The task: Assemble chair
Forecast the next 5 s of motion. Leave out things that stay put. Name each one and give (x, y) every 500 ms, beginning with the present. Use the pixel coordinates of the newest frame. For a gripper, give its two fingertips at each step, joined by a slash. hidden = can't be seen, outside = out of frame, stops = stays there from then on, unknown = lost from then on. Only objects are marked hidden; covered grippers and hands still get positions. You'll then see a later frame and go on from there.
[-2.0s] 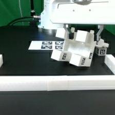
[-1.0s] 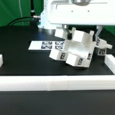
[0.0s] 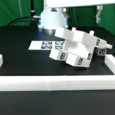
white chair assembly: (79, 46) (79, 46) (78, 47) (77, 50) stops
gripper: (71, 24)/(94, 23) (67, 23)/(87, 24) (64, 29)/(84, 30) (61, 35)/(81, 37) (61, 24)/(84, 23) (62, 23)/(84, 22) (56, 22)/(76, 20) (55, 26)/(68, 23) (54, 27)/(68, 25) (52, 35)/(65, 33) (56, 38)/(69, 36)

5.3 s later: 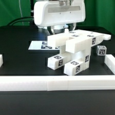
white chair assembly: (77, 50) (78, 51) (81, 54) (85, 56) (87, 56) stops
gripper: (55, 38)/(69, 36) (59, 40)/(73, 37) (62, 42)/(77, 40) (68, 43)/(84, 41) (69, 43)/(85, 41) (74, 37)/(92, 35) (84, 37)/(102, 36) (89, 37)/(107, 35) (96, 43)/(114, 42) (95, 45)/(113, 45) (96, 48)/(113, 48)

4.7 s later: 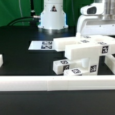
white cube nut with tags: hidden hidden hidden hidden hidden hidden hidden hidden (96, 21) (95, 24) (96, 26)
gripper: (96, 48)/(113, 47) (96, 48)/(113, 48) (95, 50)/(112, 49) (96, 50)/(112, 50) (100, 50)/(107, 50) (98, 48)/(105, 48) (94, 32)/(102, 32) (92, 25)/(100, 24) (92, 20)/(101, 19) (90, 24)/(100, 23) (92, 26)/(102, 24)

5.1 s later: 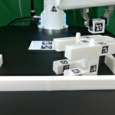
white chair assembly: (87, 56) (87, 56) (87, 56) (87, 56) (85, 56) (84, 56) (84, 56) (84, 56) (84, 57) (85, 57) (85, 57)
white cube nut with tags: (96, 26) (95, 29) (92, 32) (94, 34) (91, 36) (89, 37) (89, 37) (88, 37) (89, 38) (91, 38) (91, 38)
gripper: (91, 26)/(102, 24) (88, 30)/(99, 29) (87, 32)/(97, 31) (89, 34)/(100, 32) (86, 36)/(96, 35) (83, 37)/(94, 36) (83, 37)/(94, 36) (83, 37)/(94, 36) (84, 36)/(94, 37) (87, 36)/(95, 38) (82, 36)/(101, 38)

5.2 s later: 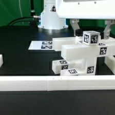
white chair assembly: (85, 57) (85, 57) (85, 57) (85, 57) (85, 57) (86, 57) (87, 57) stops
white cube nut with tags: (91, 38) (91, 38) (91, 38) (91, 38) (90, 38) (91, 38) (92, 38) (94, 39) stops
gripper: (80, 36)/(102, 38) (77, 37)/(103, 37) (77, 38)/(102, 36) (80, 38)/(99, 37) (84, 38)/(95, 37) (85, 38)/(96, 38) (87, 37)/(97, 38) (90, 37)/(97, 38) (85, 36)/(104, 39) (81, 36)/(106, 38) (81, 37)/(107, 37)

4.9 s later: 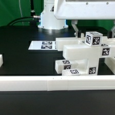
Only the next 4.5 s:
white chair assembly: (88, 57) (88, 57) (88, 57) (88, 57) (90, 58) stops
white cube nut with tags: (94, 39) (94, 39) (93, 39) (93, 39) (95, 40) (96, 40) stops
gripper: (82, 37)/(108, 38) (83, 38)/(105, 37) (88, 37)/(100, 37) (90, 37)/(101, 38) (94, 37)/(103, 39) (90, 37)/(110, 39) (86, 37)/(112, 38) (85, 38)/(111, 38) (89, 39)/(103, 38) (91, 39)/(101, 38)

